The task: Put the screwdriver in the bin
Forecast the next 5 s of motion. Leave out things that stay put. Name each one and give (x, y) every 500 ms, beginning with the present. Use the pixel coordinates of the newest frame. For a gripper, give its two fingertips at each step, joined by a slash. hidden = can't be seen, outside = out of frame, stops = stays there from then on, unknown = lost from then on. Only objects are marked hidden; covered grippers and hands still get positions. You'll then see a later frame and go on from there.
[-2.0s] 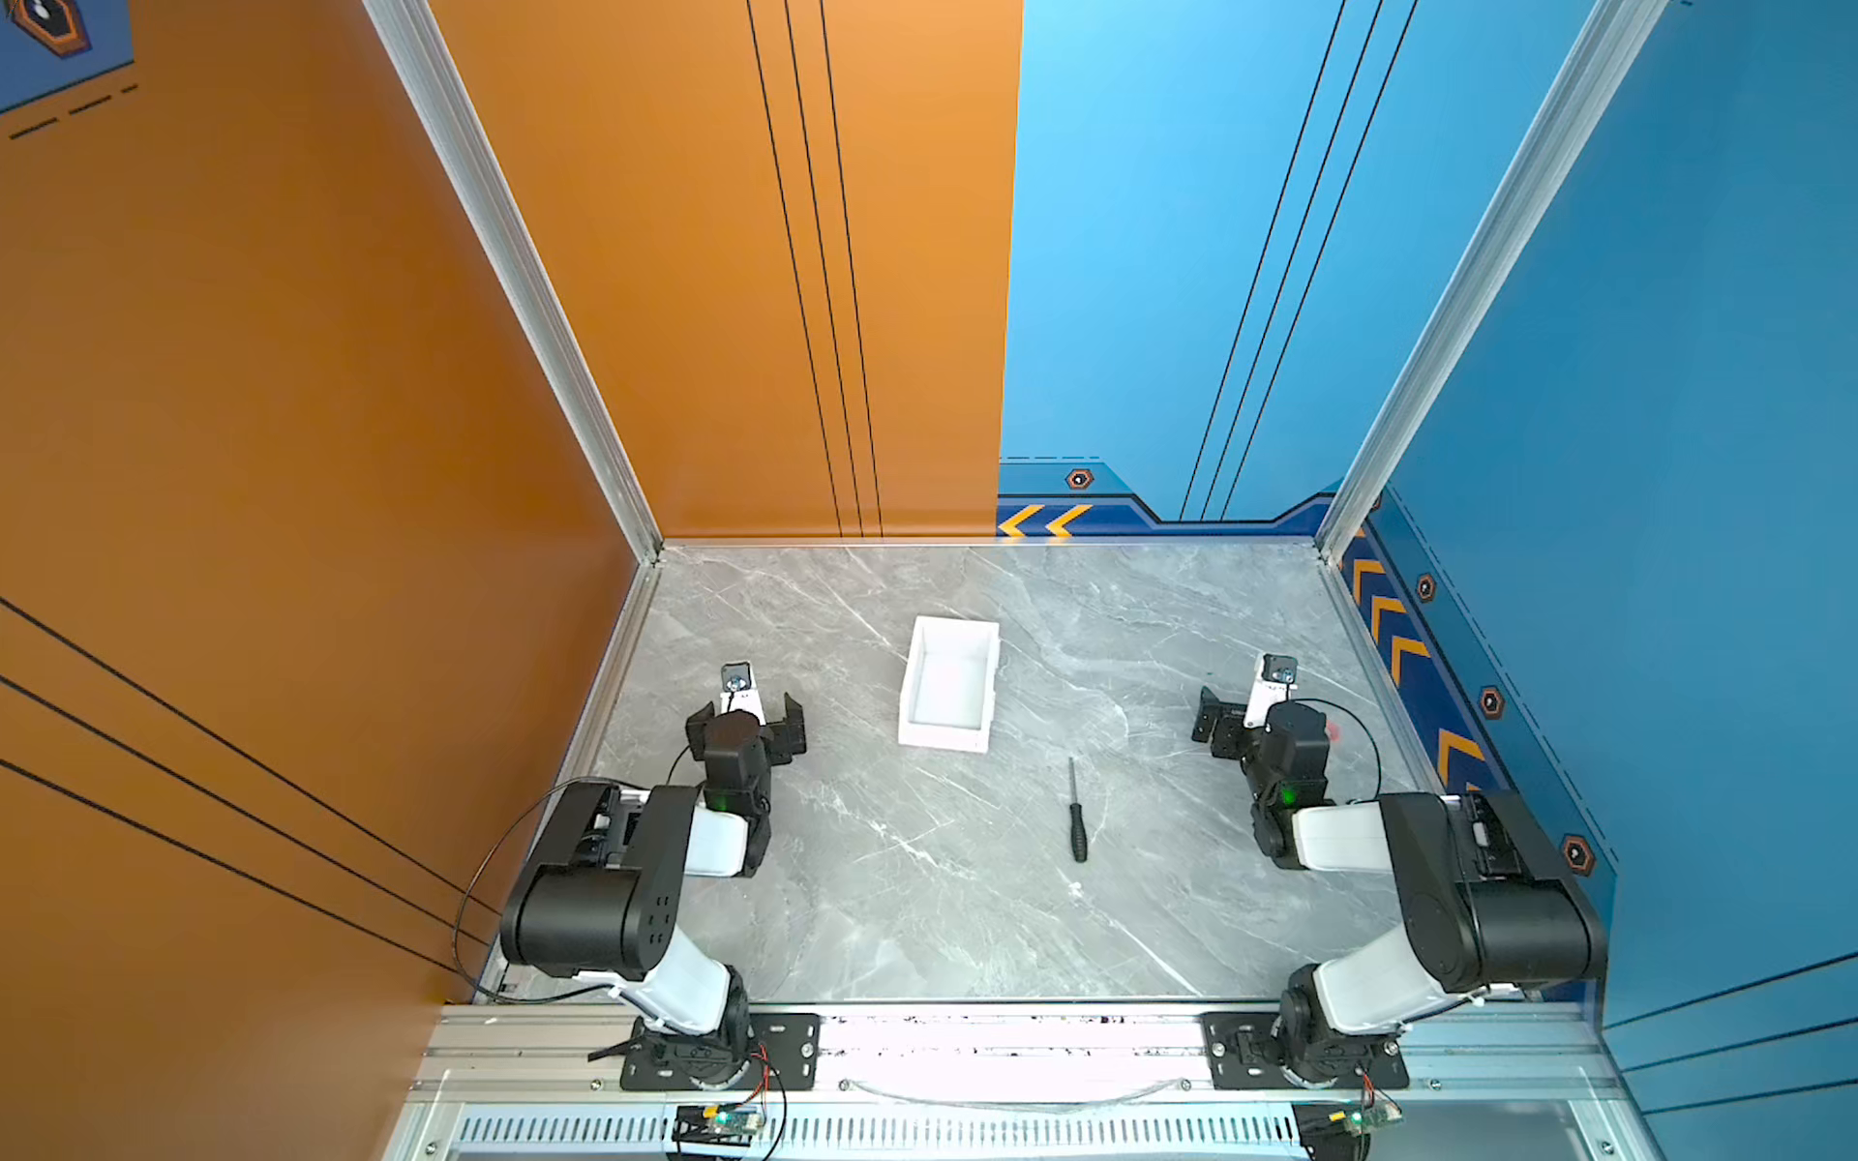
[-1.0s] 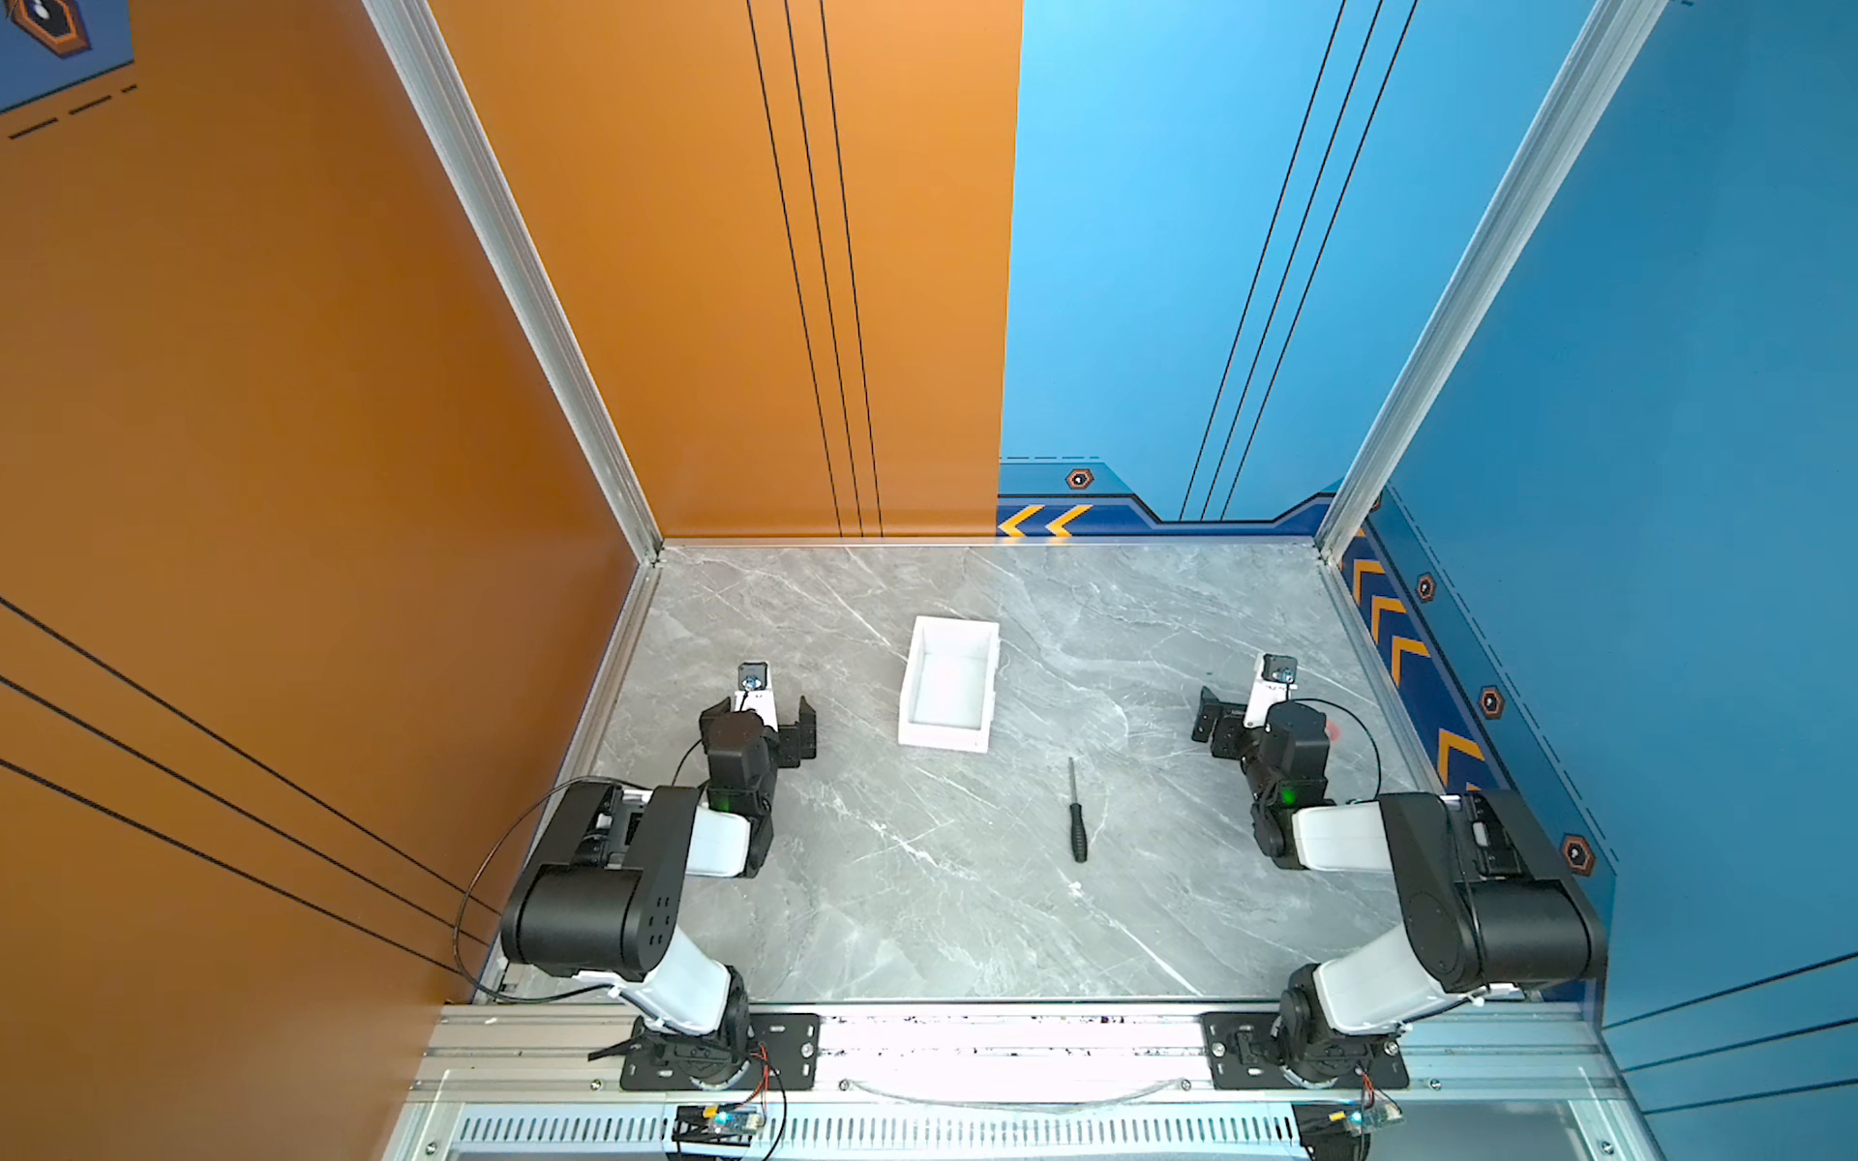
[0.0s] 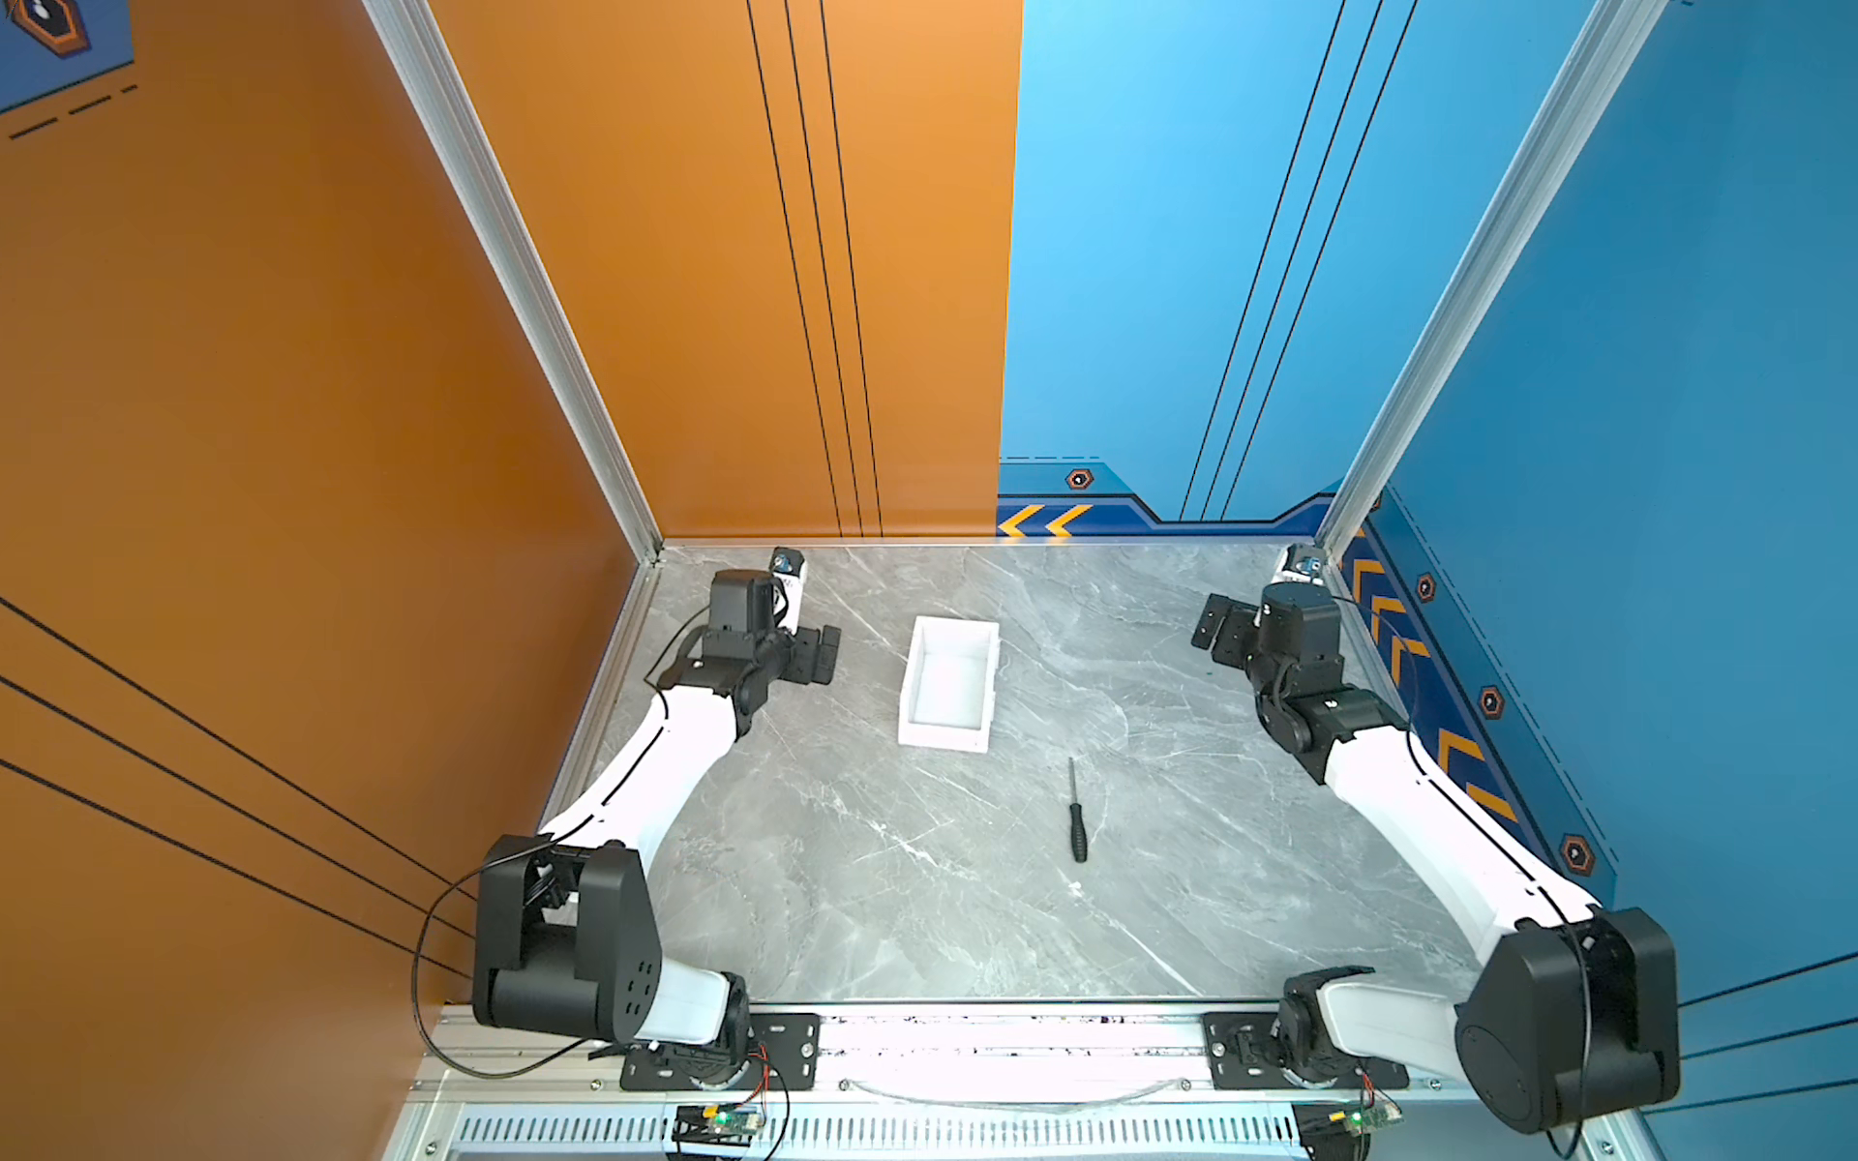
left gripper: (804, 630)/(836, 630) (815, 656)/(843, 659) (811, 669)/(838, 675) stops
right gripper: (1208, 598)/(1245, 610) (1111, 720)/(1140, 723) (1072, 809)/(1099, 811) (1060, 833)/(1092, 833) (1063, 833)/(1086, 833) (1065, 830)/(1083, 830) (1058, 782)/(1076, 782) (1043, 721)/(1060, 721) (986, 675)/(1004, 674) (944, 668)/(961, 665) (936, 677)/(954, 674)

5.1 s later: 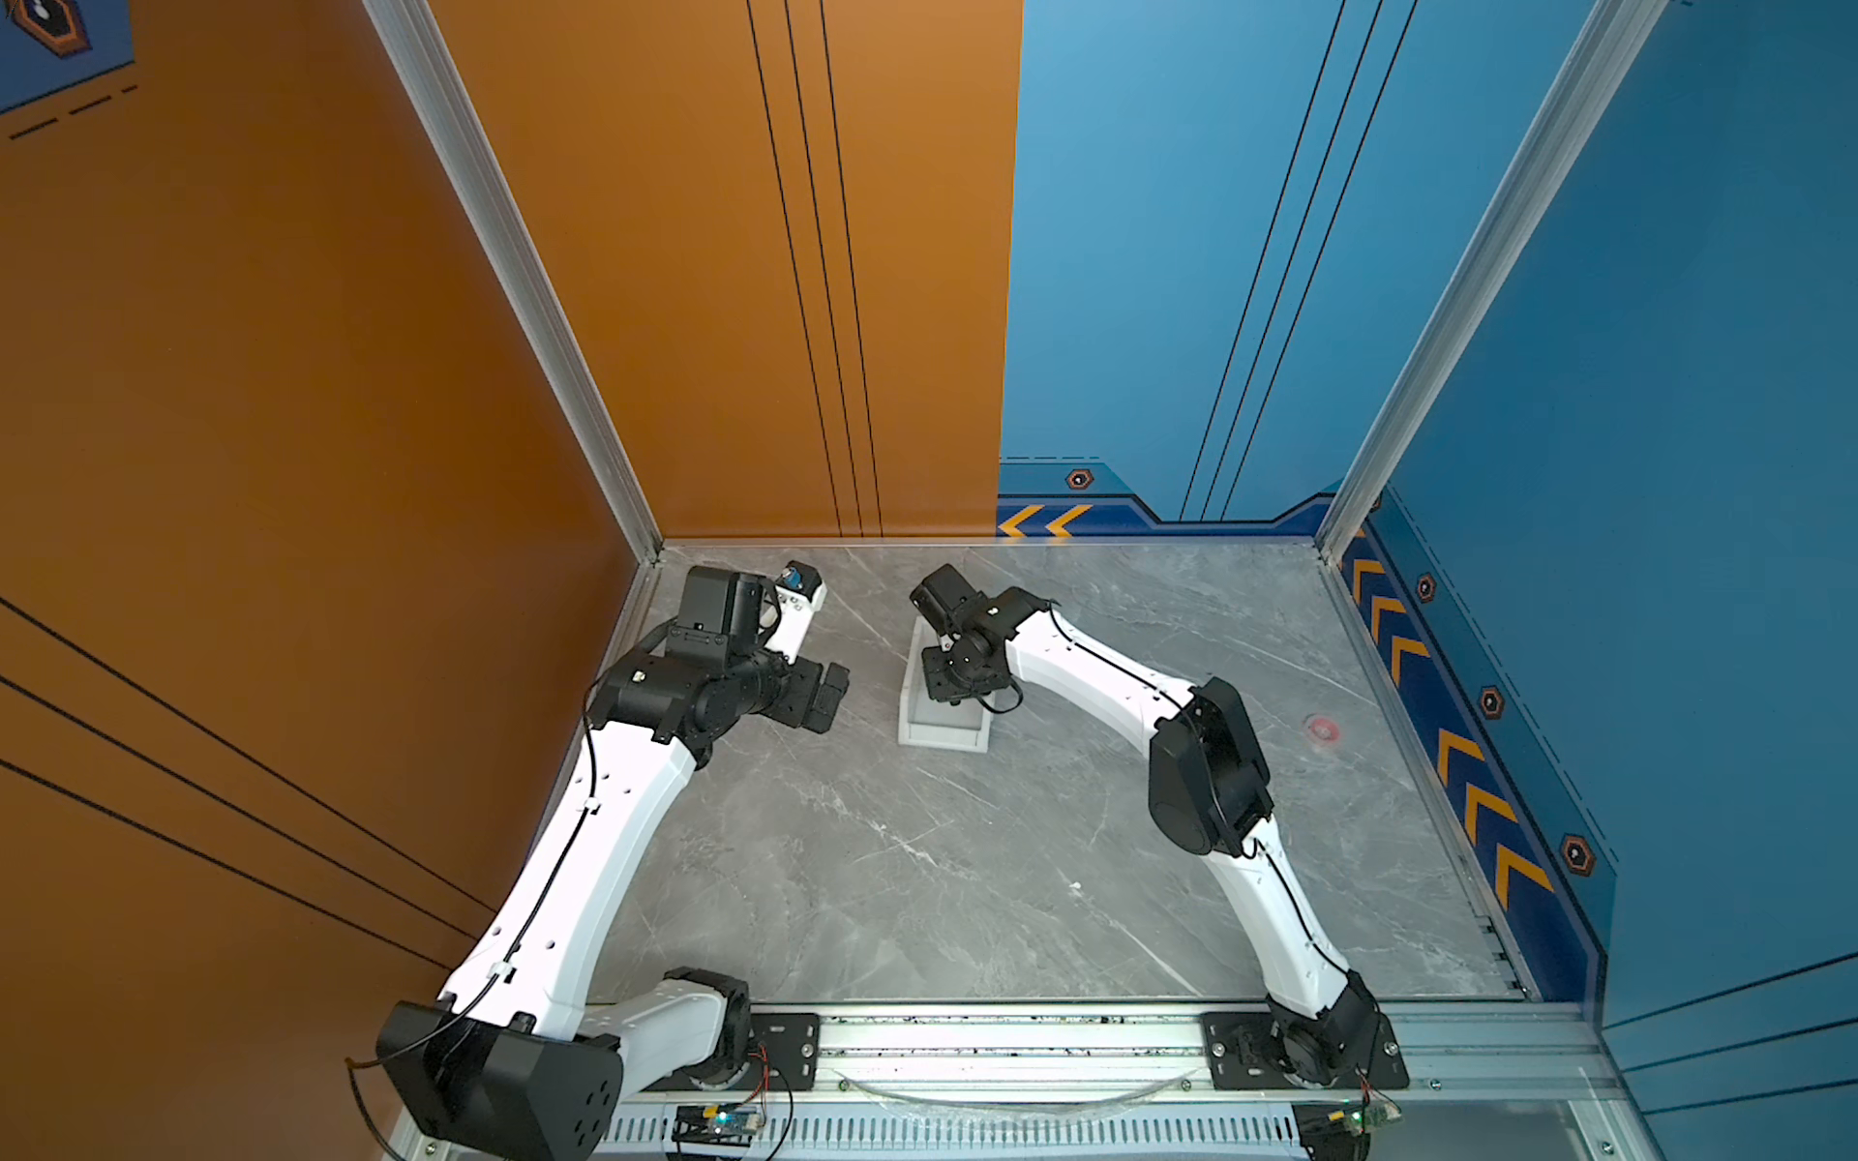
left gripper: (819, 670)/(848, 676) (817, 670)/(846, 676) (816, 670)/(845, 676) (816, 669)/(844, 675) (816, 668)/(842, 673) (810, 663)/(839, 668) (785, 663)/(817, 664) (744, 699)/(793, 692) (710, 695)/(784, 686) stops
right gripper: (935, 679)/(952, 676) (931, 686)/(948, 683) (929, 689)/(946, 686) (928, 694)/(949, 690) (926, 699)/(952, 693) (934, 655)/(966, 650) (1005, 598)/(1038, 598) (1141, 660)/(1186, 669) (1212, 696)/(1280, 714) (1227, 702)/(1297, 721) (1207, 697)/(1280, 714)

